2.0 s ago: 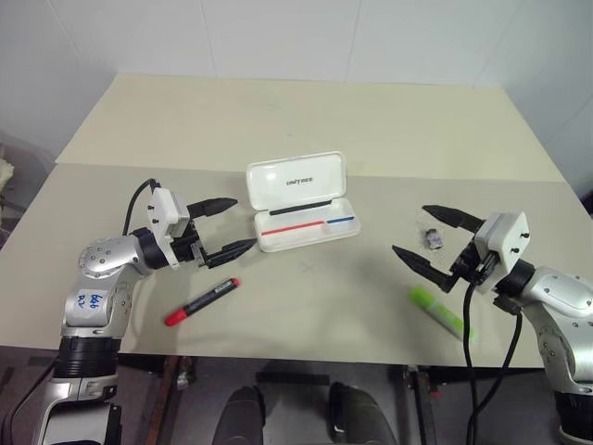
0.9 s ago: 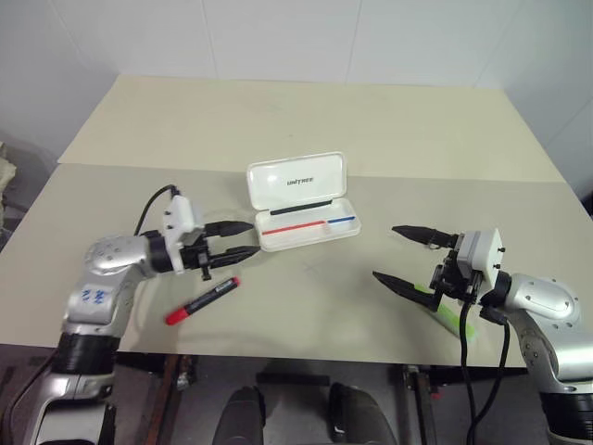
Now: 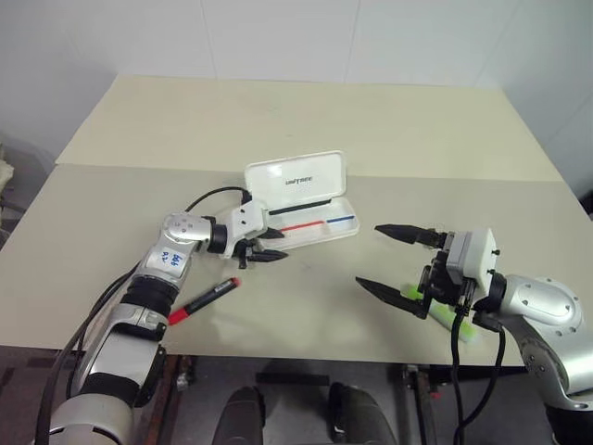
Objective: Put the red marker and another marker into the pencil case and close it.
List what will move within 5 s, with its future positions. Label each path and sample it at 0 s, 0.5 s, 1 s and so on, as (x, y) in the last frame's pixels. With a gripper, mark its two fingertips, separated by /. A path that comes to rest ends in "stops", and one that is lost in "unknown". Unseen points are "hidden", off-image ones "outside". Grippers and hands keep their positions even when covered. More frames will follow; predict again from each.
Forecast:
white pencil case: (302, 201) (306, 201) (312, 211) (313, 234) stops
red and black marker: (202, 301) (202, 301) (202, 301) (202, 301) (202, 301) (202, 301) (200, 302) (198, 302) (198, 302) (202, 290) (235, 264)
left gripper: (284, 235)/(289, 255) (290, 240)/(293, 248) (293, 249)/(296, 257) (288, 273)/(290, 281) (292, 273)/(291, 292) (296, 268)/(296, 306) (264, 260)/(268, 301) (216, 268)/(226, 308) (201, 282)/(219, 315) (208, 284)/(214, 293) (241, 258)/(246, 269)
right gripper: (374, 228)/(355, 277) (380, 214)/(359, 267) (378, 208)/(357, 261) (372, 211)/(352, 264) (382, 222)/(368, 274) (379, 222)/(365, 274) (370, 222)/(359, 275) (359, 224)/(355, 281) (347, 221)/(346, 281) (347, 224)/(347, 283) (353, 228)/(348, 284)

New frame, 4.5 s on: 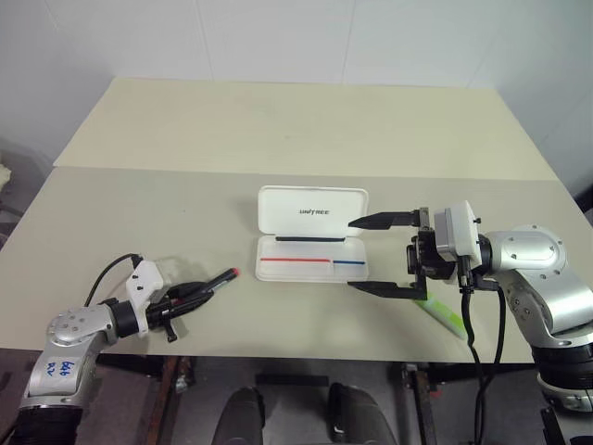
red and black marker: (202, 290) (235, 264) (269, 238) (292, 243) (306, 244) stops
green highlighter: (436, 310) (439, 311) (442, 312) (442, 312) (442, 312) (442, 312) (442, 312) (442, 312) (442, 312) (424, 316) (383, 268)
left gripper: (208, 284)/(214, 293) (241, 258)/(246, 269) (274, 233)/(277, 245) (300, 232)/(303, 255) (321, 226)/(323, 267) (308, 231)/(311, 274) (276, 232)/(278, 279) (258, 242)/(255, 292) (245, 249)/(243, 299) (244, 253)/(243, 303) (238, 257)/(238, 306)
right gripper: (347, 224)/(347, 283) (353, 228)/(348, 284) (359, 231)/(350, 286) (373, 233)/(356, 286) (384, 233)/(359, 284) (427, 231)/(389, 258) (438, 284)/(400, 303) (439, 298)/(410, 327) (441, 301)/(419, 334) (423, 306)/(414, 322) (380, 258)/(376, 277)

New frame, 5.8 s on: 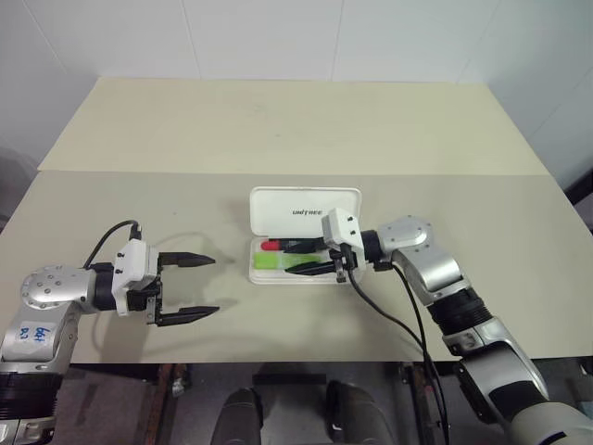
red and black marker: (295, 245) (290, 245) (289, 246) (289, 246) (289, 251) (290, 257) (292, 258) (293, 253) stops
green highlighter: (288, 261) (279, 271) (278, 269) (284, 265) (285, 269) (285, 275) stops
left gripper: (216, 261)/(220, 308) (216, 261)/(221, 307) (215, 261)/(221, 307) (216, 258)/(221, 305) (217, 257)/(223, 304) (219, 256)/(225, 304) (227, 256)/(232, 303) (236, 255)/(241, 301) (249, 248)/(253, 296) (256, 243)/(260, 291) (263, 238)/(267, 286)
right gripper: (284, 251)/(284, 270) (272, 262)/(274, 280) (271, 260)/(272, 276) (277, 256)/(278, 274) (278, 251)/(278, 277) (277, 244)/(277, 281) (286, 230)/(284, 275) (356, 202)/(339, 239) (418, 194)/(388, 214) (419, 207)/(396, 220) (419, 220)/(404, 226)

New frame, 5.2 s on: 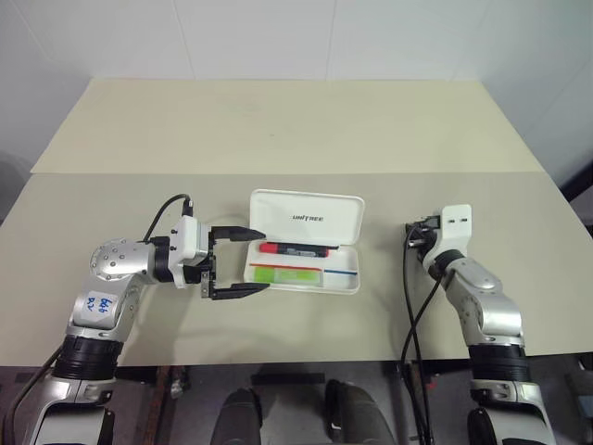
white pencil case: (304, 242) (304, 242) (304, 242) (304, 242) (304, 242) (304, 242) (309, 242) (313, 245) (317, 250) (322, 254) (320, 268)
red and black marker: (294, 250) (294, 250) (294, 250) (294, 250) (294, 250) (294, 250) (297, 249) (301, 252) (306, 256) (310, 260) hidden
green highlighter: (287, 276) (287, 276) (287, 276) (287, 276) (287, 276) (287, 276) (290, 275) (293, 276) (298, 278) (302, 279) (301, 288)
small grey eraser: (416, 234) (380, 244) (345, 264) (337, 277) (340, 279) (340, 279) (342, 281) (346, 283) (350, 286) (355, 289) (354, 290)
left gripper: (266, 235)/(270, 285) (265, 237)/(270, 285) (265, 239)/(270, 287) (265, 238)/(270, 286) (267, 234)/(271, 282) (266, 231)/(271, 280) (253, 238)/(256, 254) (263, 230)/(264, 236) (273, 215)/(274, 220) (283, 199)/(284, 204) (295, 237)/(296, 240)
right gripper: (420, 225)/(407, 229) (377, 237)/(372, 246) (335, 258)/(334, 270) (322, 267)/(322, 283) (324, 258)/(322, 286) (329, 233)/(325, 278) (403, 216)/(386, 259) (401, 213)/(383, 257) (396, 211)/(377, 254) (391, 210)/(371, 252) (393, 216)/(373, 259)

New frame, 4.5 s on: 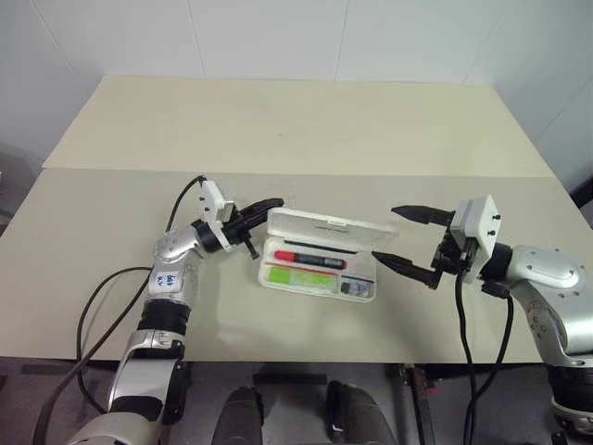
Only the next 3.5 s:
white pencil case: (322, 254) (320, 268) (318, 278) stops
green highlighter: (302, 279) (301, 288) (301, 295) hidden hidden hidden hidden hidden
left gripper: (283, 199)/(284, 204) (295, 237)/(296, 240) (305, 270)/(305, 273) (310, 271)/(310, 274) (306, 261)/(306, 264) (301, 250)/(301, 254) (252, 229)/(263, 260) (225, 221)/(242, 264)
right gripper: (391, 210)/(371, 252) (393, 216)/(373, 259) (403, 226)/(385, 268) (407, 232)/(391, 277) (402, 236)/(385, 280) (397, 239)/(380, 283) (402, 220)/(382, 261) (405, 208)/(385, 248)

